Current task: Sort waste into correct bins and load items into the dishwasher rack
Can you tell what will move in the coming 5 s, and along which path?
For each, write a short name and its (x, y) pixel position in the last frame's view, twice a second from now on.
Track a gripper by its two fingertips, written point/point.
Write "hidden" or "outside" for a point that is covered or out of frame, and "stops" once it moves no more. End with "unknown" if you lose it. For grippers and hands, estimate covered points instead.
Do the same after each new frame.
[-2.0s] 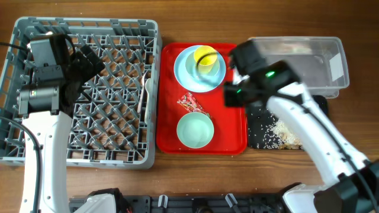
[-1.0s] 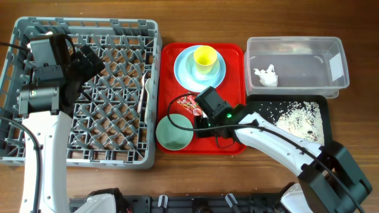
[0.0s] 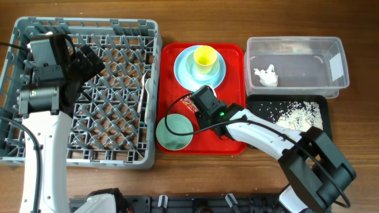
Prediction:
red candy wrapper: (194, 108) (212, 122) (224, 143) (224, 143) (224, 143) (224, 143) (224, 143) (224, 143) (221, 138) (214, 122) (218, 94)
robot's right gripper: (208, 113)/(208, 113) (218, 105)/(219, 105) (271, 81)/(271, 81) (218, 129)/(235, 126) (215, 137)/(232, 135) (223, 139)/(237, 138) (219, 130)/(232, 125) (226, 141)/(236, 132) (225, 142)/(232, 133) (226, 138)/(226, 137) (223, 74)/(224, 74)

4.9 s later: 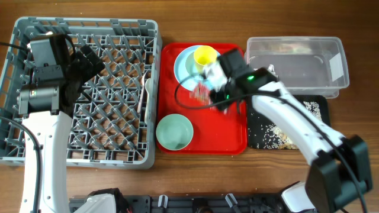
red candy wrapper: (208, 98) (255, 80) (285, 64) stops
yellow cup: (205, 59) (205, 59) (205, 59) (205, 59) (205, 59) (205, 59) (205, 59) (205, 60) (205, 63) (204, 66) (204, 67)
light blue bowl: (203, 66) (203, 66) (203, 66) (203, 66) (203, 66) (203, 66) (203, 66) (203, 67) (202, 71) (202, 74) (202, 75)
light blue plate: (200, 69) (200, 69) (200, 69) (200, 69) (200, 69) (200, 69) (200, 69) (200, 69) (200, 73) (200, 77) (200, 78)
robot's right gripper: (215, 92)/(215, 92) (293, 55)/(294, 56) (283, 43)/(303, 63) (282, 44)/(301, 64) (253, 51)/(264, 56) (188, 87)/(188, 86) (187, 89)/(187, 89) (193, 88)/(193, 88) (194, 88)/(194, 88) (176, 127)/(177, 126) (188, 128)/(188, 128)

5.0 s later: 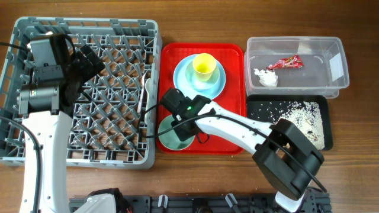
mint green bowl: (176, 132) (185, 126) (185, 126) (185, 126) (185, 126) (185, 126) (185, 126) (185, 126) (185, 126) hidden hidden
robot's left gripper: (64, 76)/(92, 57) (64, 76)/(92, 57) (64, 76)/(92, 57) (64, 76)/(92, 57) (100, 80)/(120, 66) (173, 143)/(182, 144) (203, 139)/(209, 142) (204, 134)/(205, 135) (200, 134)/(203, 135) (199, 127)/(199, 127) (168, 85)/(168, 85)
robot's right gripper: (188, 128)/(188, 128) (209, 100)/(209, 100) (323, 90)/(328, 93) (347, 92)/(374, 119) stops

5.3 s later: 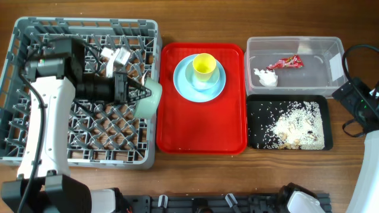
mint green bowl: (148, 99) (142, 113) (133, 124) (129, 141) (130, 142) (130, 143) (130, 142) (128, 140) stops
robot's left gripper: (150, 93)/(150, 93) (135, 106)/(135, 106) (126, 111)/(126, 111) (102, 117)/(104, 103) (105, 111)/(114, 100) (138, 128)/(138, 128) (143, 150)/(143, 150) (110, 121)/(110, 121) (114, 124)/(114, 124) (154, 93)/(154, 93) (203, 46)/(203, 46)

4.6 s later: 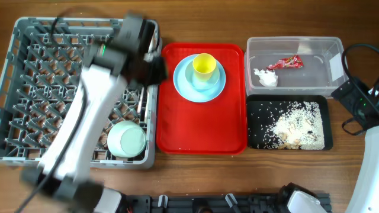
yellow cup: (204, 67) (204, 67) (204, 67) (204, 68) (204, 68) (193, 62) (164, 46) (147, 43) (147, 54) (145, 56) (142, 60)
robot's left gripper: (161, 76)/(161, 76) (209, 53)/(209, 53) (214, 57)/(221, 59) (211, 69)/(216, 70) (212, 70)/(216, 71) (211, 68)/(211, 68) (169, 31)/(169, 31) (141, 38)/(141, 37) (141, 50)/(141, 50) (133, 66)/(134, 51) (117, 63)/(123, 46)

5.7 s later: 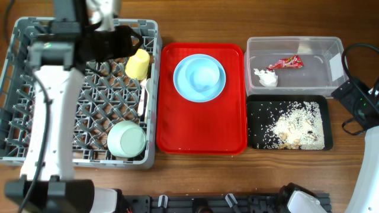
light blue bowl: (202, 75) (202, 75) (202, 75) (202, 75) (202, 75) (202, 75) (202, 75) (202, 75) (174, 77) (137, 80) (139, 81)
robot's left gripper: (135, 41)/(142, 40) (140, 56)/(140, 56) (135, 47)/(135, 47) (136, 56)/(136, 56) (129, 49)/(131, 49) (201, 53)/(214, 55) (216, 75)/(221, 77) (214, 79)/(219, 81) (210, 80)/(210, 80) (145, 69)/(145, 69) (143, 74)/(143, 74)

